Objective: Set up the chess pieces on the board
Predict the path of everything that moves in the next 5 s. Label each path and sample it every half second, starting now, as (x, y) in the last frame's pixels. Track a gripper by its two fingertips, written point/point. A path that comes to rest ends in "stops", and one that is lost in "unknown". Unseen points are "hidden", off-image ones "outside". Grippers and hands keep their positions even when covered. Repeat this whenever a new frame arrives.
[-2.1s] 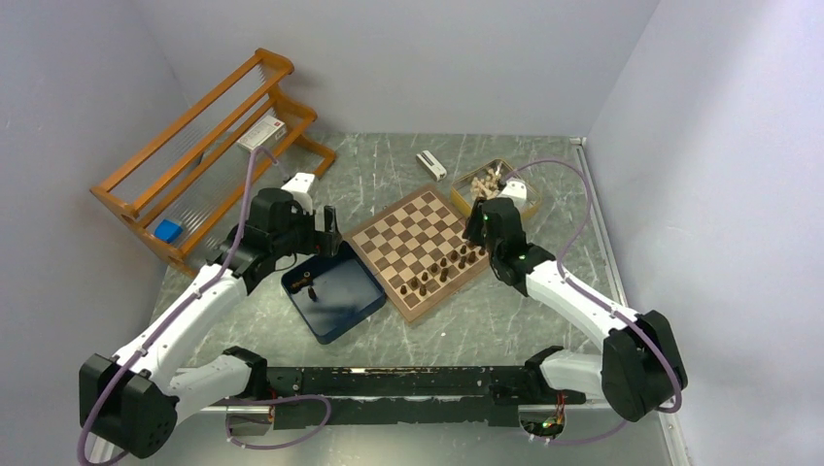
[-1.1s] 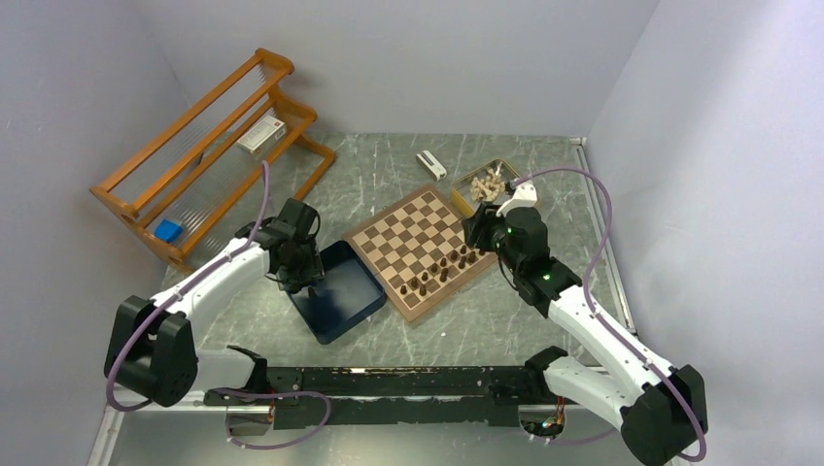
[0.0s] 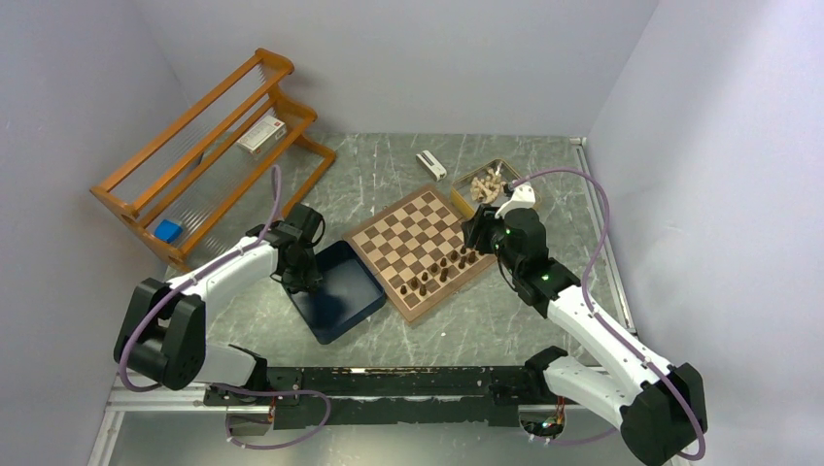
robot's left gripper: (309, 289)/(314, 288) (309, 268)/(313, 268) (320, 251)/(324, 252) (382, 236)/(385, 237) (434, 255)/(436, 258) (441, 278)/(444, 281) (439, 279)/(442, 282) (436, 283)/(438, 285) (434, 284)/(437, 288) (432, 281)/(439, 290) (433, 273)/(443, 284)
robot's right gripper: (463, 223)/(480, 224) (463, 226)/(483, 227) (465, 223)/(488, 224) (466, 224)/(501, 228) (493, 220)/(529, 229) (513, 218)/(549, 229) stops

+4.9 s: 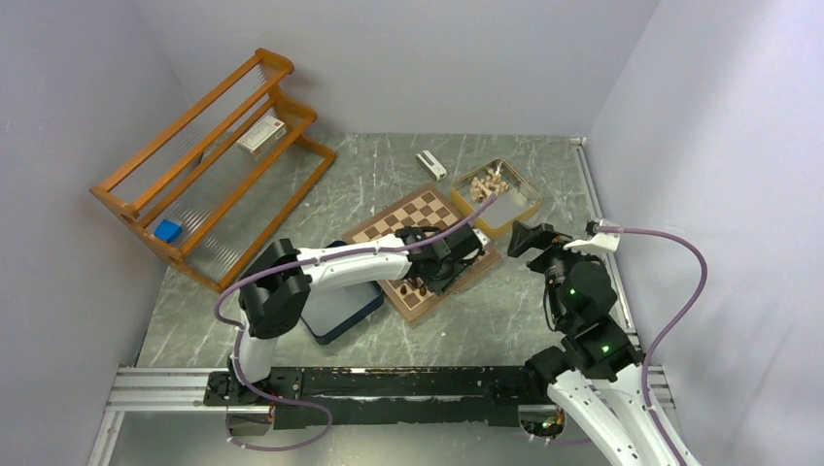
robot's left gripper: (432, 275)/(442, 286) (402, 221)/(416, 227) (356, 218)/(375, 227) (342, 224)/(372, 246) stops
robot's right gripper: (517, 221)/(554, 232) (499, 229)/(532, 236) (470, 252)/(485, 251) (460, 254)/(472, 253) (460, 253)/(465, 252) (458, 251)/(463, 251) (459, 256)/(465, 255) (459, 257)/(463, 257) (453, 259)/(457, 258) stops

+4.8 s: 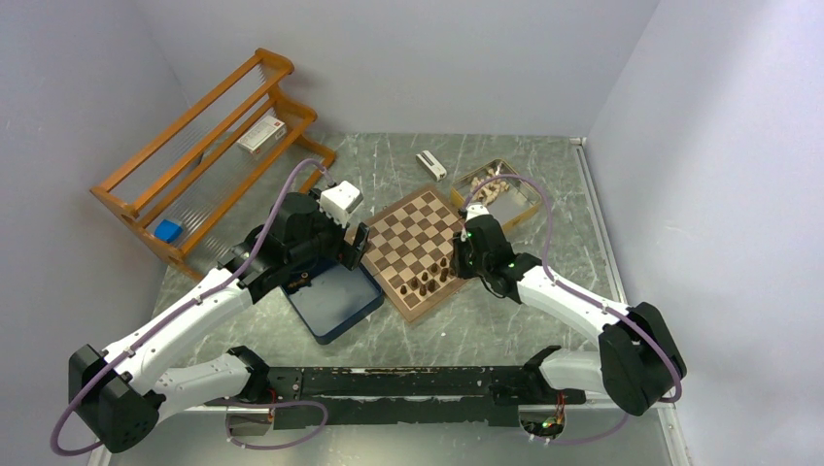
robot's left gripper: (339, 220)/(370, 244) (338, 220)/(369, 243) (331, 227)/(365, 244) (324, 242)/(356, 255) (320, 240)/(352, 255) (320, 240)/(352, 255) (320, 239)/(352, 255) (320, 239)/(352, 255) (320, 239)/(352, 255) (319, 240)/(351, 254) (316, 258)/(342, 265)
robot's right gripper: (452, 263)/(456, 262) (450, 264)/(458, 262) (450, 249)/(462, 248) (436, 255)/(443, 254) (427, 279)/(434, 276) (429, 280)/(435, 278) (431, 279)/(434, 277) (432, 278)/(434, 277) (431, 278)/(435, 277) (427, 276)/(436, 273) (424, 254)/(445, 246)

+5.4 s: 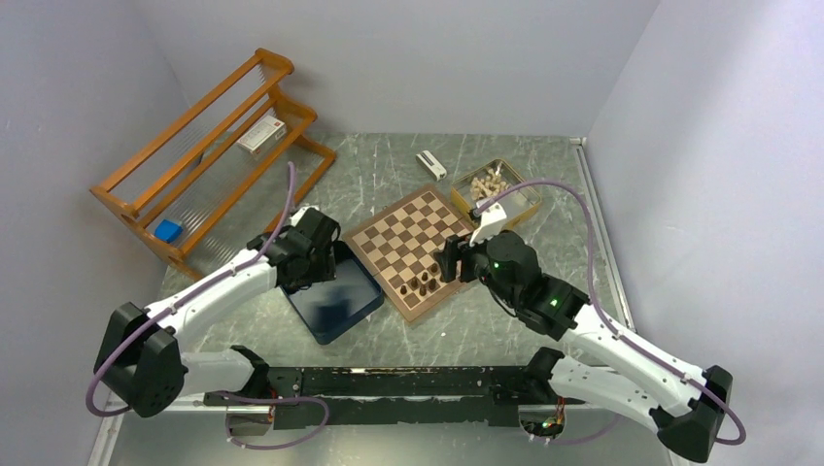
robot's left gripper: (304, 277)/(328, 274) (302, 270)/(317, 264) (300, 271)/(312, 266) (303, 269)/(313, 264) (298, 271)/(309, 266) (299, 272)/(308, 267) (299, 273)/(308, 269) (300, 273)/(307, 270) (302, 274)/(307, 272) (306, 274)/(310, 272) (312, 271)/(316, 270)

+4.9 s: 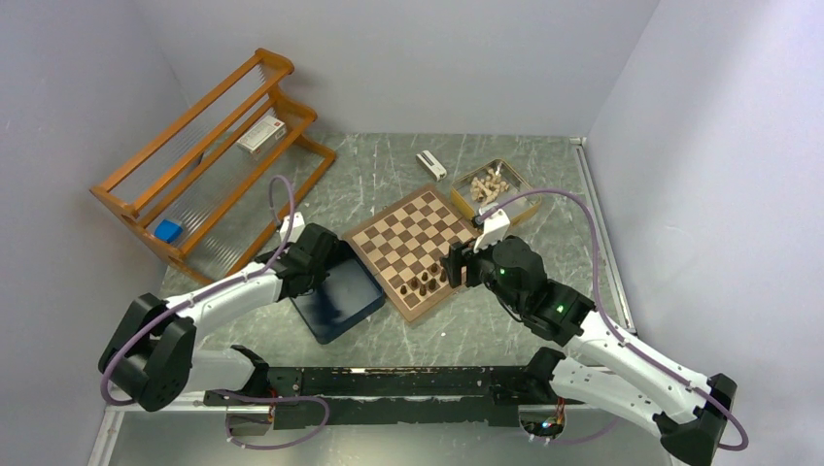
dark chess piece: hidden hidden hidden (338, 210) (349, 211) (356, 207) (359, 206) (366, 217) hidden hidden hidden
robot's left gripper: (311, 273)/(315, 271) (318, 260)/(322, 258) (326, 226)/(329, 223) (333, 203)/(335, 199) (344, 204)/(346, 201) (348, 204)/(350, 200) (350, 204)/(352, 200) (361, 212)/(364, 211) (403, 255)/(407, 257) (399, 297)/(403, 300) (407, 295)/(410, 298)
robot's right gripper: (441, 257)/(467, 245) (439, 256)/(465, 246) (411, 252)/(423, 247) (353, 237)/(365, 228) (334, 232)/(347, 219) (336, 220)/(349, 212) (347, 220)/(349, 218) (401, 229)/(404, 227) (468, 229)/(471, 229) (481, 232)/(485, 232) (486, 231)/(490, 230)

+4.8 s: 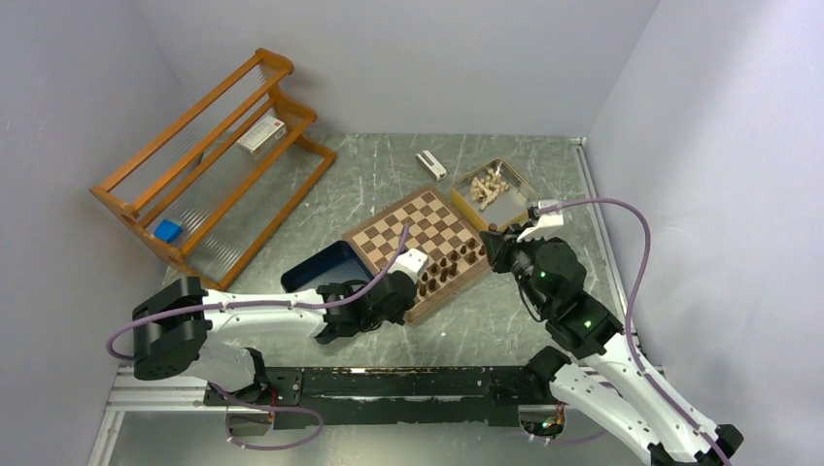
robot's left gripper: (405, 298)/(409, 300) (410, 295)/(413, 298) (411, 296)/(415, 299) (412, 294)/(415, 297) (412, 293)/(417, 297) (409, 290)/(421, 298) (420, 249)/(434, 257) (418, 228)/(434, 237) (429, 242)/(444, 252) (430, 246)/(445, 254) (434, 250)/(442, 253)
robot's right gripper: (485, 231)/(489, 231) (487, 231)/(491, 230) (489, 230)/(493, 230) (490, 231)/(494, 231) (490, 231)/(494, 231) (490, 232)/(493, 232) (462, 245)/(465, 244) (439, 263)/(441, 260) (433, 262)/(435, 259) stops

